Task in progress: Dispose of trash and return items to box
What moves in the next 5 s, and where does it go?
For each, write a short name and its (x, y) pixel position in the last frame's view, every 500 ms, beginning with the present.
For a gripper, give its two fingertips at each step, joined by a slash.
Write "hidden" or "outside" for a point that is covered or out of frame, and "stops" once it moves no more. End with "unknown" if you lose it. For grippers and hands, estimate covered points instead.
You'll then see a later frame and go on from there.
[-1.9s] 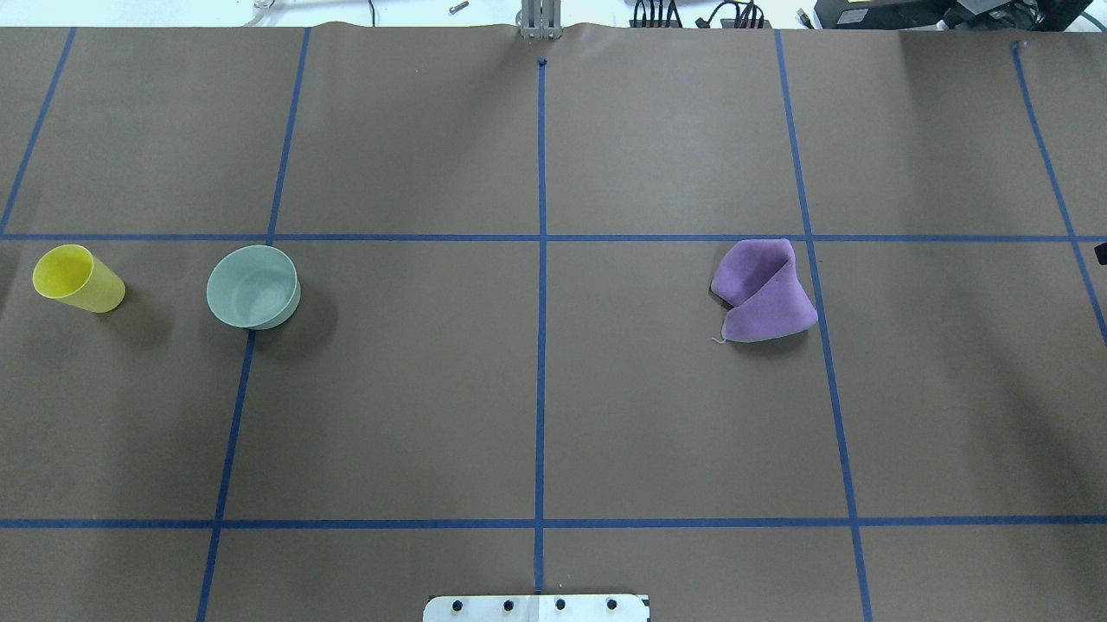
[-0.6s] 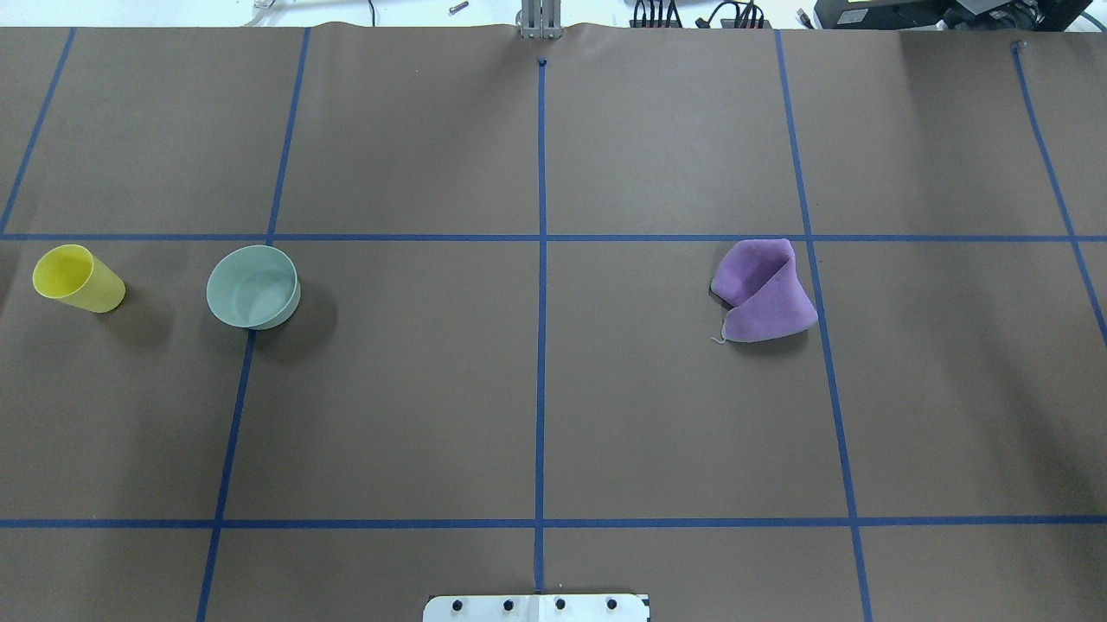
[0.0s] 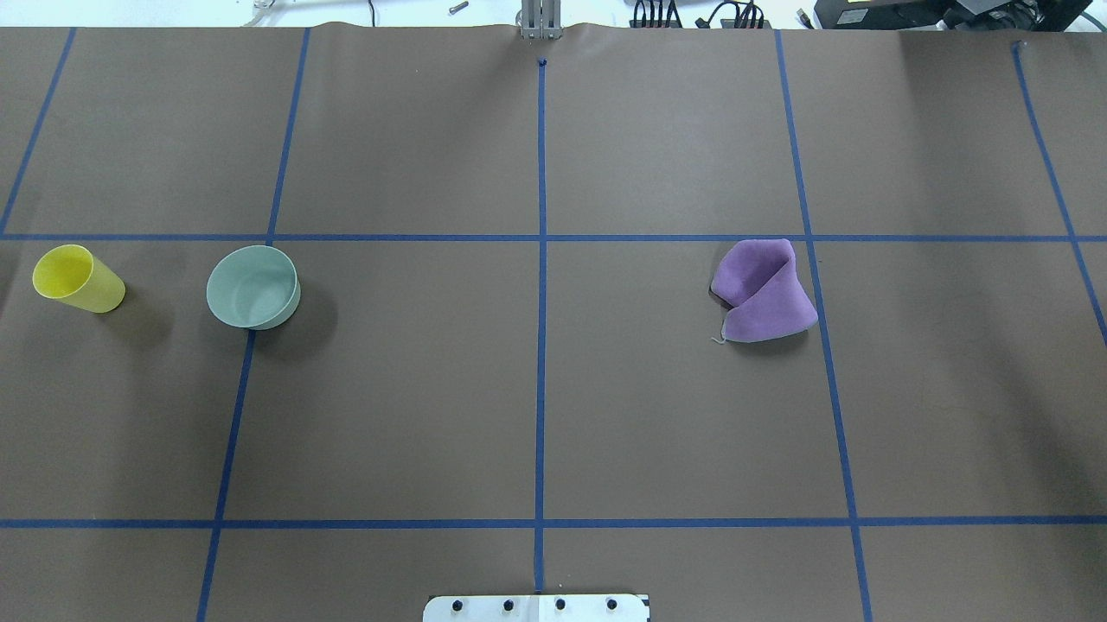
yellow cup: (78, 278) (78, 278) (78, 278) (78, 278) (115, 277) (43, 220) hidden hidden hidden hidden hidden
purple cloth: (763, 292) (763, 292) (763, 292) (763, 292) (763, 292) (763, 292) (763, 292) (763, 292) (761, 294) (858, 235) (1098, 247)
robot's left gripper: outside (11, 224)/(77, 232) (66, 256)/(126, 266) (102, 272)/(141, 277) (137, 266)/(139, 266) (60, 207)/(61, 207) outside outside outside outside outside
robot's right gripper: outside outside outside outside (1055, 256)/outside (911, 256)/(978, 258) (799, 271)/(863, 274) (760, 266)/(822, 269) (768, 270)/(791, 272) (891, 200)/(893, 200) outside

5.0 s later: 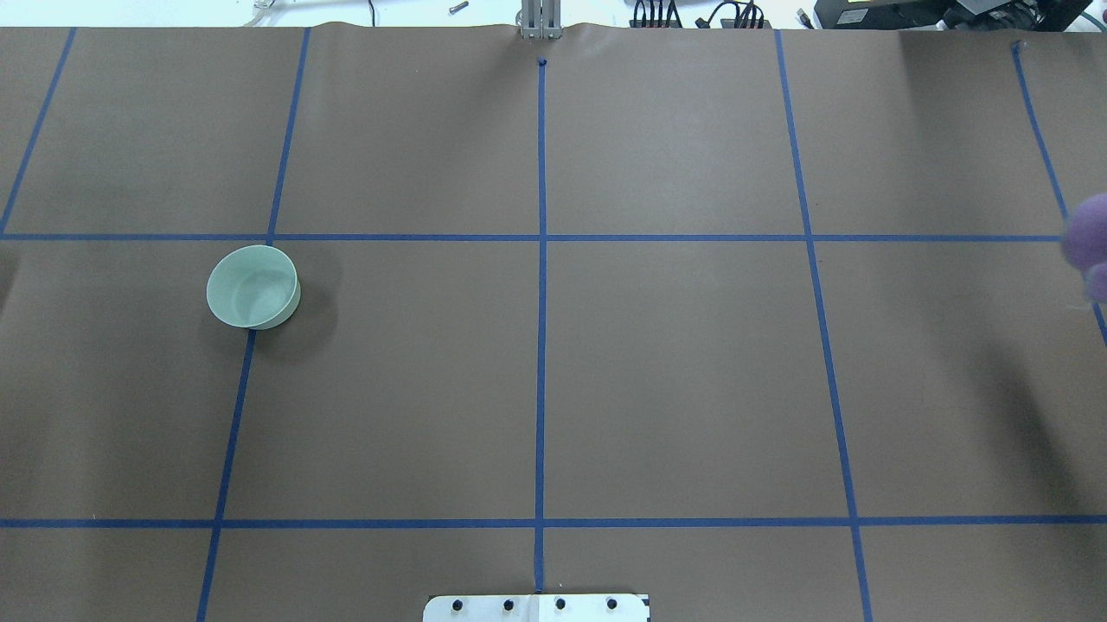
pale green bowl: (253, 287) (253, 287) (253, 287) (253, 287) (253, 287) (253, 287) (254, 287) (262, 286) (274, 285) (161, 223) (3, 223)
robot's left gripper: outside outside outside outside outside (57, 265)/(126, 256) (167, 295)/(229, 283) (200, 297)/(247, 288) (233, 293)/(235, 293) (105, 232)/(107, 232) outside

